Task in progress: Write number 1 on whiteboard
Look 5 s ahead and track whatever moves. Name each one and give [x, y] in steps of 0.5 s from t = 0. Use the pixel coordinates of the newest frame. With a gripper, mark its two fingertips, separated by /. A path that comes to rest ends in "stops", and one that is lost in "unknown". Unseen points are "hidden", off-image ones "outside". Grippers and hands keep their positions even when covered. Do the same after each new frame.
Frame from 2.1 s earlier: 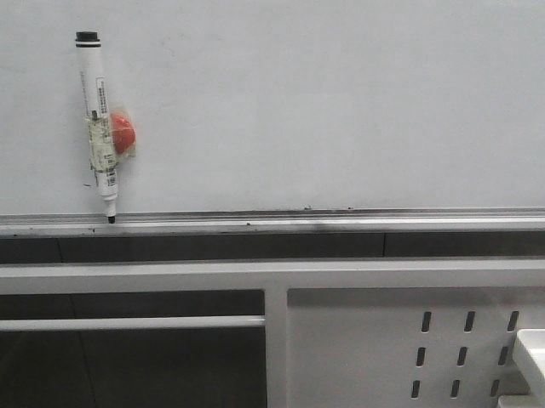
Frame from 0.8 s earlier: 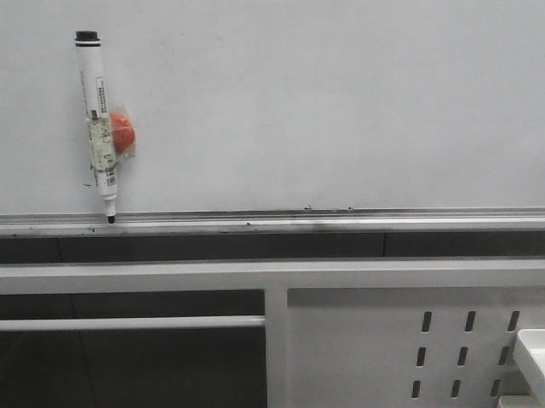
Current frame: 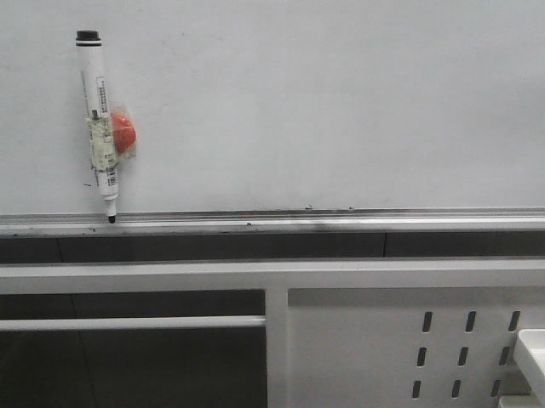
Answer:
white marker with taped red magnet: [101, 127] [101, 127] [101, 127] [101, 127] [101, 127] [101, 127] [101, 126] [132, 134] [227, 146] [256, 119] [254, 116]
left gripper: outside outside outside outside [26, 145]/[0, 183] [112, 216]/[66, 258] [120, 175]/[93, 207] [154, 183]/[107, 232] [234, 200]/[231, 226] [238, 171]/[245, 199] [233, 166]/[239, 196]
right gripper: outside outside outside outside outside outside outside outside outside [405, 43]/[426, 38] [296, 67]/[318, 62]

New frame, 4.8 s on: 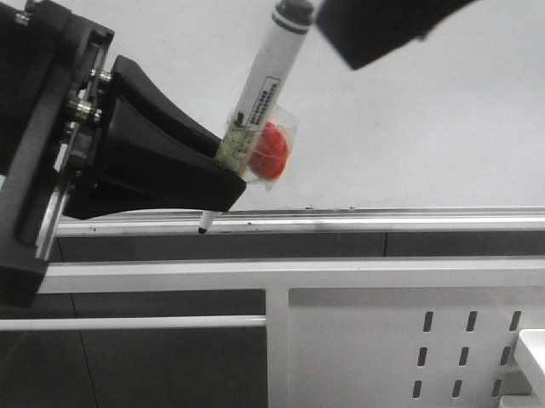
white marker with taped red magnet: [255, 116] [253, 117] [252, 122] [241, 94] [311, 70] [357, 52] [370, 25] [374, 16] [365, 118] [349, 158] [345, 135]
left gripper: [233, 165]/[239, 196] [232, 167]/[238, 197] [230, 170]/[236, 201] [217, 110]/[231, 190] [116, 41]/[146, 101] [17, 81]/[37, 96] outside outside outside [19, 44]/[40, 56] [140, 122]/[160, 158]
right gripper: [336, 46]/[358, 43] [237, 99]/[260, 92] [252, 109]/[262, 99] [242, 78]/[254, 70] [323, 42]/[334, 34] [391, 23]/[398, 14] [397, 3]/[404, 0] [399, 0]/[406, 0] [376, 99]/[386, 92] [367, 138]/[380, 127] [363, 104]/[376, 96]

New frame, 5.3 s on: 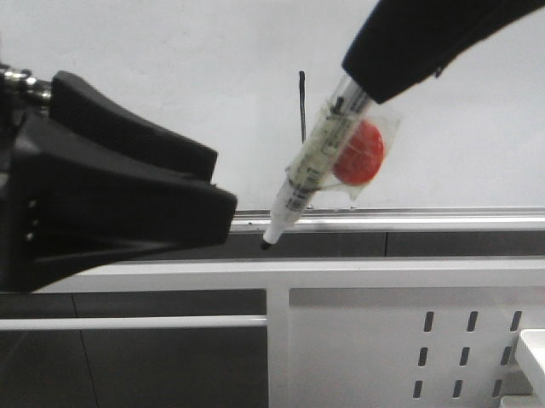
white marker with taped red magnet: [342, 122] [307, 107] [272, 99] [272, 102] [253, 76] [71, 67] [28, 133] [71, 93] [91, 104] stops
left gripper: [213, 168]/[232, 219] [238, 145]/[260, 190] [247, 146]/[269, 195] [248, 170]/[261, 201] [243, 146]/[255, 163] [90, 129]/[100, 138] [51, 187]/[58, 195] [100, 151]/[55, 183] [119, 157]/[90, 184] [133, 159]/[105, 184] [132, 155]/[86, 177]
right gripper: [360, 84]/[373, 76] [322, 68]/[335, 61] [284, 60]/[296, 54] [278, 60]/[292, 53] outside outside outside outside outside outside outside

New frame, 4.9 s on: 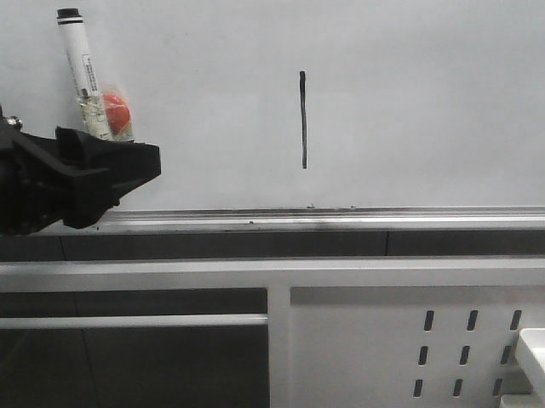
left gripper: [158, 161]/[112, 188] [51, 138]/[9, 145] outside [12, 54]/[0, 76] outside outside outside outside outside outside outside

